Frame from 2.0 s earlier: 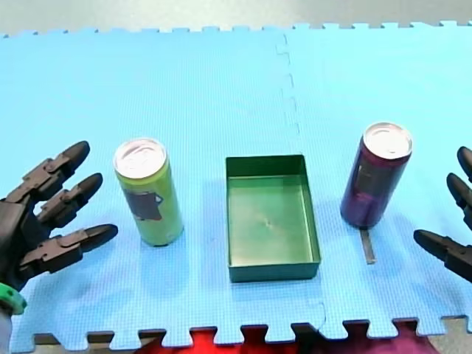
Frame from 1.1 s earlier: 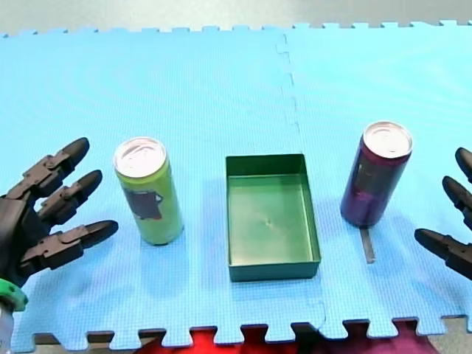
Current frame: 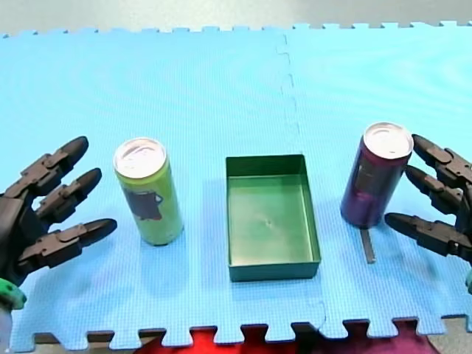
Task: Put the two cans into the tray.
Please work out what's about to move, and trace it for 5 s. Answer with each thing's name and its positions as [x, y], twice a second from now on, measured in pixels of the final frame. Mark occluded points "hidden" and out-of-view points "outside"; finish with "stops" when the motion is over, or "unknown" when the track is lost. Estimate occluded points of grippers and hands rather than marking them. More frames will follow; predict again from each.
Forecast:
robot's right hand: [390, 191] [385, 186] [386, 189] [387, 181] [384, 175] [379, 176] [371, 180] [367, 180] [363, 178] [362, 171] [361, 167]

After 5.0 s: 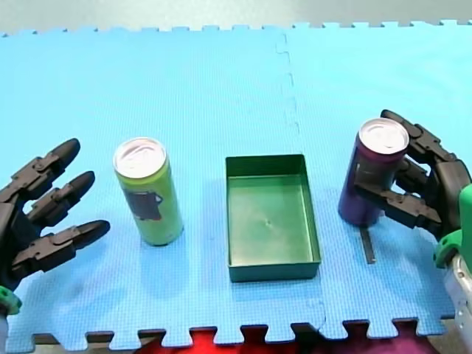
purple can: [372, 173] [369, 171] [370, 168] [374, 168] [377, 165] [372, 138] [359, 112] [341, 96] [324, 103] [306, 109] [294, 129]
robot's right hand: [361, 167] [358, 167] [354, 164] [357, 165] [361, 165] [355, 132] [344, 111] [325, 94] [307, 102] [288, 107] [277, 126]

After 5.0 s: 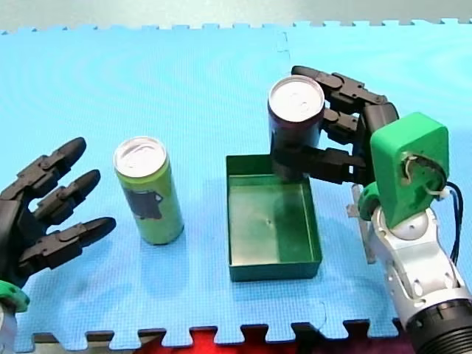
purple can: [294, 129] [288, 134] [280, 137] [276, 139] [276, 141] [276, 141] [277, 142] [280, 147] [284, 161] [286, 166] [287, 167]
robot's left hand: [104, 197] [103, 200] [103, 202] [103, 203] [98, 204] [94, 203] [93, 204] [92, 205] [90, 206] stops
robot's right hand: [277, 126] [269, 132] [261, 134] [257, 135] [259, 140] [257, 138] [258, 139] [264, 144] [267, 157] [270, 161] [270, 162]

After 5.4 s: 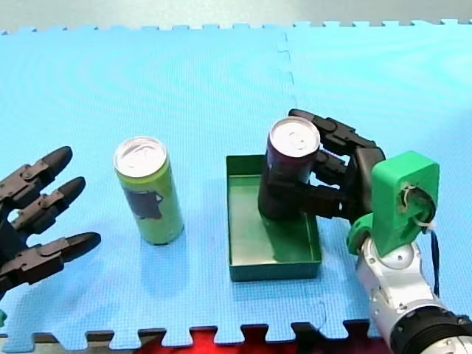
robot's left hand: [90, 208] [91, 208] [92, 208] [93, 207] [93, 206] [96, 207] [97, 206] [94, 206] [92, 208] [104, 206] [116, 206]
robot's right hand: [270, 164] [270, 166] [283, 160] [287, 159] [289, 158] [300, 164] [313, 181] [375, 195] [403, 183] [381, 167] [380, 166]

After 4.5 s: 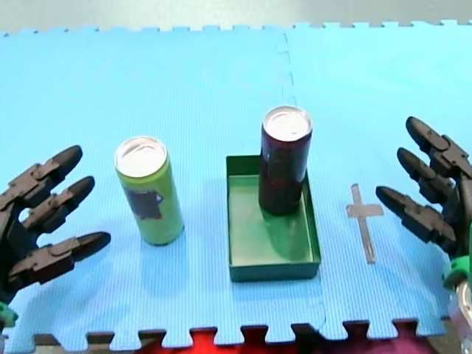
lime green can: [150, 192] [150, 192] [150, 192] [150, 192] [150, 192] [150, 192] [150, 192] [150, 192] [151, 191] [152, 191] [160, 192]
robot's left hand: [101, 207] [116, 205] [117, 203] [120, 209] [125, 206] [133, 197] [139, 193] [145, 190] [152, 184] [158, 186] [174, 190]

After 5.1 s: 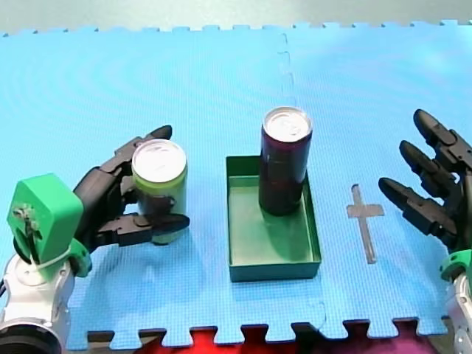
lime green can: [162, 192] [166, 191] [157, 177] [151, 170] [159, 159] [179, 161] [201, 146] [206, 131] [239, 151] [249, 165] [253, 176]
robot's left hand: [175, 191] [179, 189] [178, 174] [172, 171] [182, 156] [201, 161] [221, 153] [229, 134] [266, 157] [279, 168] [284, 177]
robot's right hand: [387, 160] [389, 159] [394, 161] [396, 161] [391, 163] [382, 165] [380, 170] [379, 173] [380, 173] [385, 171] [388, 169]

